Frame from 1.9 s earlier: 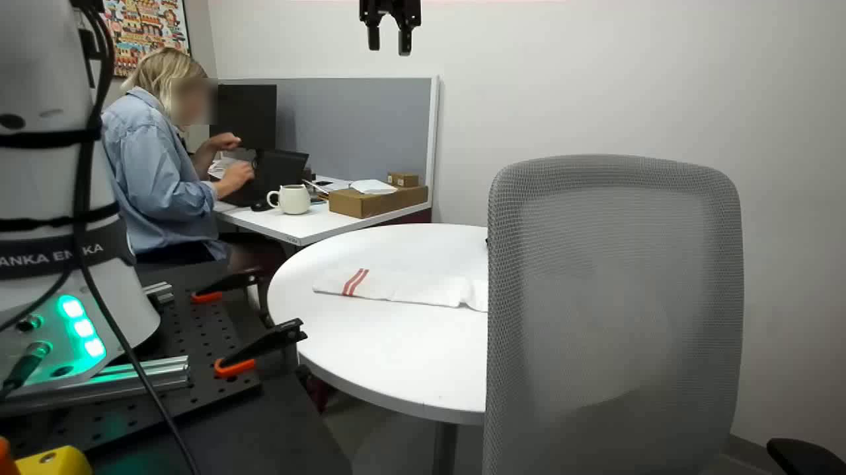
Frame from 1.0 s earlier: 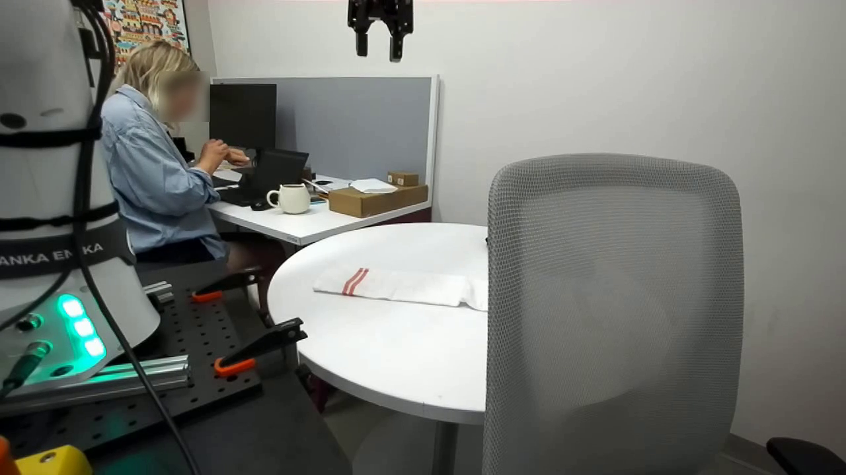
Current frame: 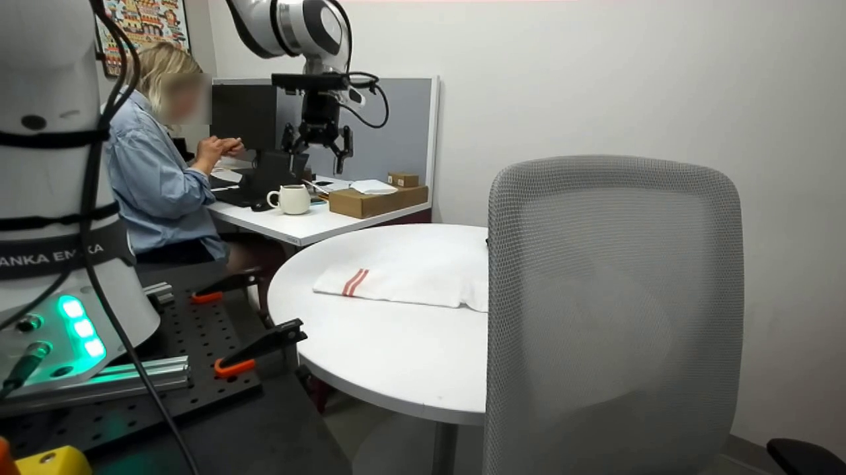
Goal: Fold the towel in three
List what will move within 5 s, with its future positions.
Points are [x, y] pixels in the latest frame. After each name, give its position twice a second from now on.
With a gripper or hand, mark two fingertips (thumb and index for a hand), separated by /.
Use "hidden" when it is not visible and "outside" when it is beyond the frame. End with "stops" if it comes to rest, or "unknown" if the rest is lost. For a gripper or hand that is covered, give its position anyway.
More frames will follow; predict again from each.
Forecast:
white towel with red stripes: [436, 289] [436, 289] [436, 289] [436, 289] [436, 289] [436, 289] [437, 289] [435, 288] [425, 284] [407, 267] [378, 248]
human hand on the left: [235, 150]/[243, 148] [236, 155]/[244, 154] [233, 149]/[240, 148] [223, 139]/[229, 138] [210, 131]/[215, 128] stops
human hand on the right: [223, 146]/[233, 144] [222, 147]/[230, 147] [221, 144]/[229, 141] [229, 152]/[236, 149] [242, 171]/[249, 170] [252, 186]/[260, 186] [258, 196]/[268, 196] [263, 203]/[274, 203] stops
gripper: [337, 176]/[298, 175] [354, 209]/[315, 210] [358, 224]/[321, 224] [347, 241]/[311, 241] [356, 244]/[321, 249] [348, 260]/[314, 265] [351, 273]/[327, 276] [339, 277]/[335, 278] [321, 257]/[319, 257] [317, 196]/[316, 196] [304, 159]/[302, 159]

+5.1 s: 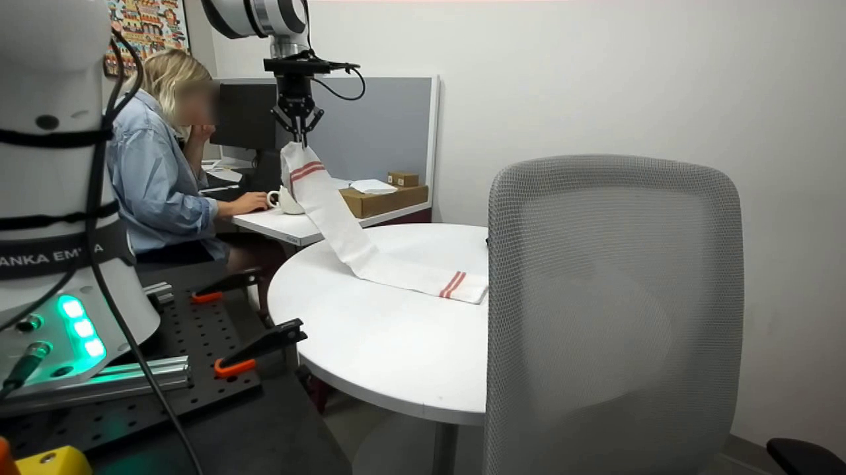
white towel with red stripes: [369, 243] [353, 211] [360, 207] [368, 205] [377, 203] [395, 206] [401, 215] [387, 227] [373, 232] [369, 240] [371, 245]
human hand on the left: [206, 129]/[211, 124] [206, 129]/[211, 124] [206, 129]/[211, 124] [206, 129]/[211, 124] [206, 129]/[211, 124] [206, 129]/[211, 124] [206, 129]/[211, 124] [202, 126]/[206, 121] [194, 121]/[192, 114] stops
gripper: [304, 149]/[302, 149] [316, 101]/[314, 101] [342, 79]/[341, 79] [372, 112]/[370, 112] [389, 124]/[388, 124] [414, 133]/[412, 133] [426, 150]/[424, 150] [387, 159]/[385, 159] [349, 167]/[347, 166] [342, 187]/[340, 187] [361, 202]/[359, 201]

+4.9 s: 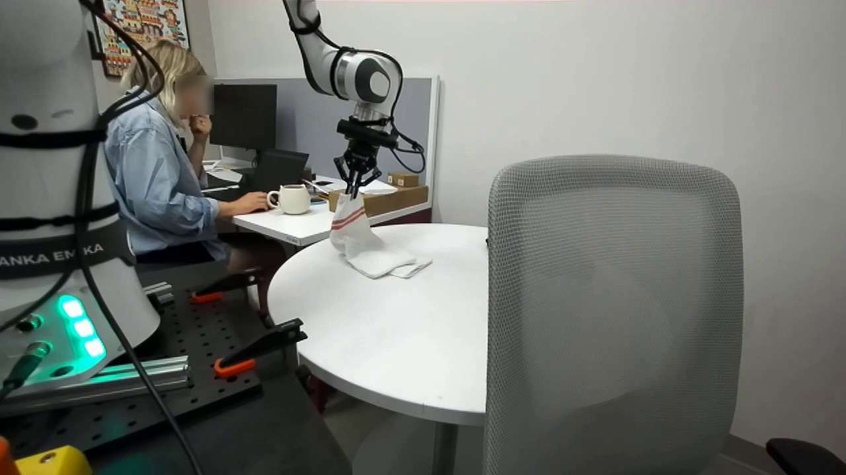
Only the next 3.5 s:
white towel with red stripes: [368, 245] [377, 245] [382, 248] [386, 267] stops
gripper: [351, 199]/[350, 199] [386, 205]/[384, 205] [390, 216]/[386, 215] [398, 225]/[373, 218] [401, 217]/[364, 208] [381, 195]/[347, 183] [378, 172]/[343, 166] [365, 159]/[333, 154]

